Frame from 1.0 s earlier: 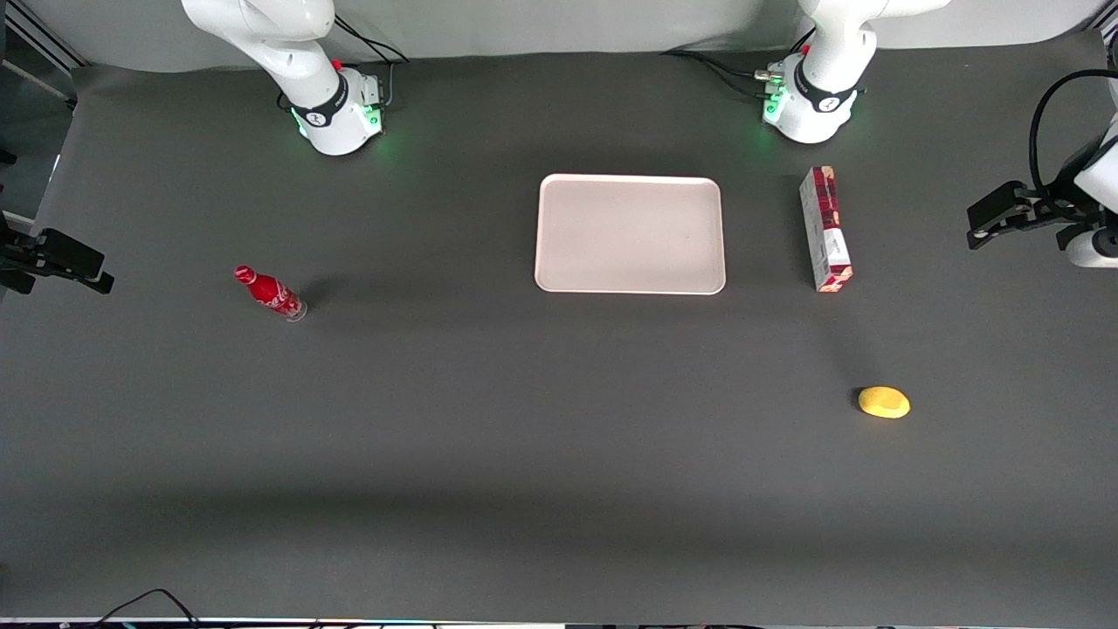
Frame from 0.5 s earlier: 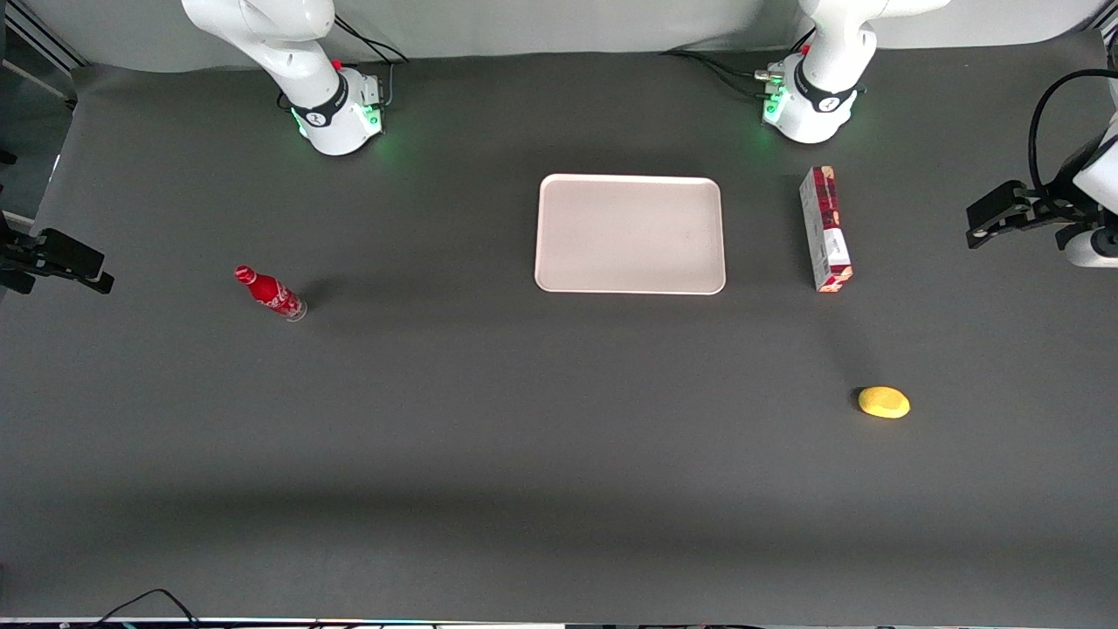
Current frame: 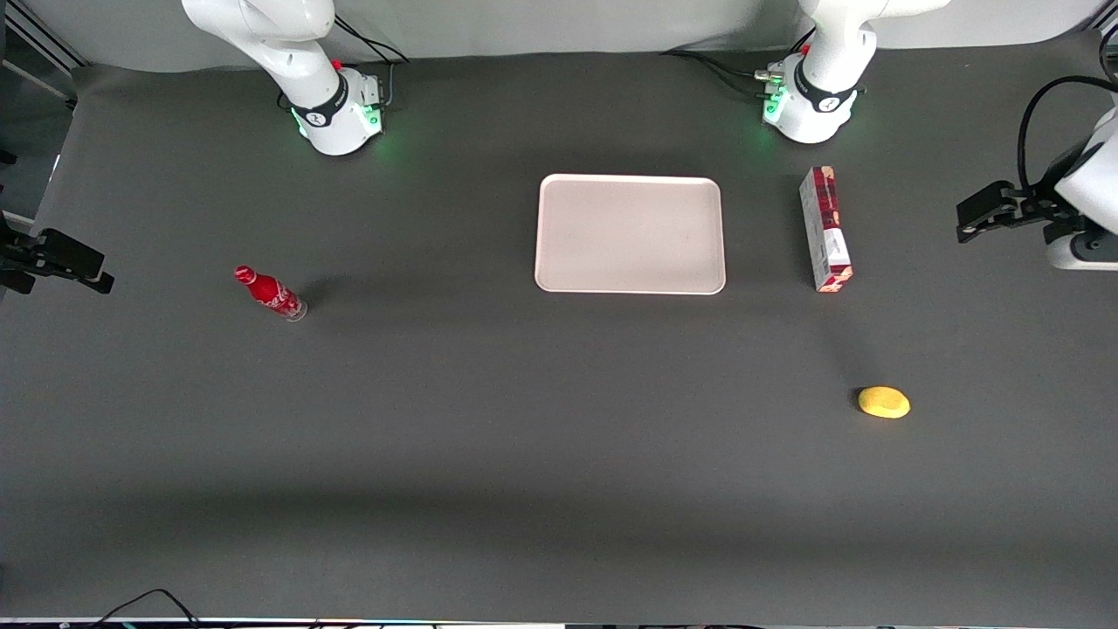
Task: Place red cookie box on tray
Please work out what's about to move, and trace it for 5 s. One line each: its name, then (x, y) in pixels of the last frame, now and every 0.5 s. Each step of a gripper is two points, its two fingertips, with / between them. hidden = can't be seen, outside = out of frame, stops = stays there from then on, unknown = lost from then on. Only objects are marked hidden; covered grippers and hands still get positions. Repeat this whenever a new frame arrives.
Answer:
red cookie box: (825, 229) (825, 229) (825, 229) (825, 229) (825, 229) (825, 229) (825, 229) (830, 231) (837, 231) (894, 195) (895, 166)
gripper: (963, 235)/(1043, 236) (925, 230)/(995, 231) (879, 223)/(939, 222) (843, 232)/(895, 231) (825, 229)/(874, 228) (813, 226)/(859, 224) (802, 229)/(846, 228) (815, 230)/(828, 230) (828, 235)/(833, 235) (883, 197)/(890, 197) (878, 170)/(886, 170)

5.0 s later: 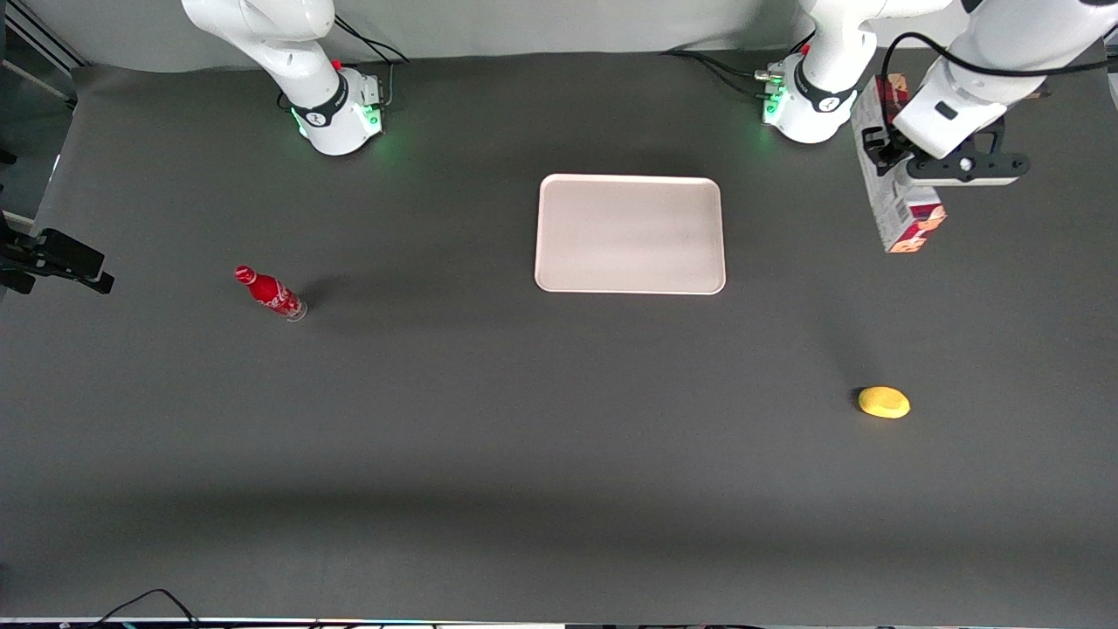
red cookie box: (896, 166) (774, 181) (694, 198) (695, 213) stops
gripper: (879, 170)/(887, 170) (751, 185)/(757, 185) (681, 204)/(687, 204) (684, 213)/(690, 214) (684, 217)/(689, 217) (685, 217)/(690, 217) (675, 218)/(702, 219) (669, 219)/(712, 221) (684, 220)/(733, 218) (785, 226)/(847, 222) (903, 247)/(976, 237)

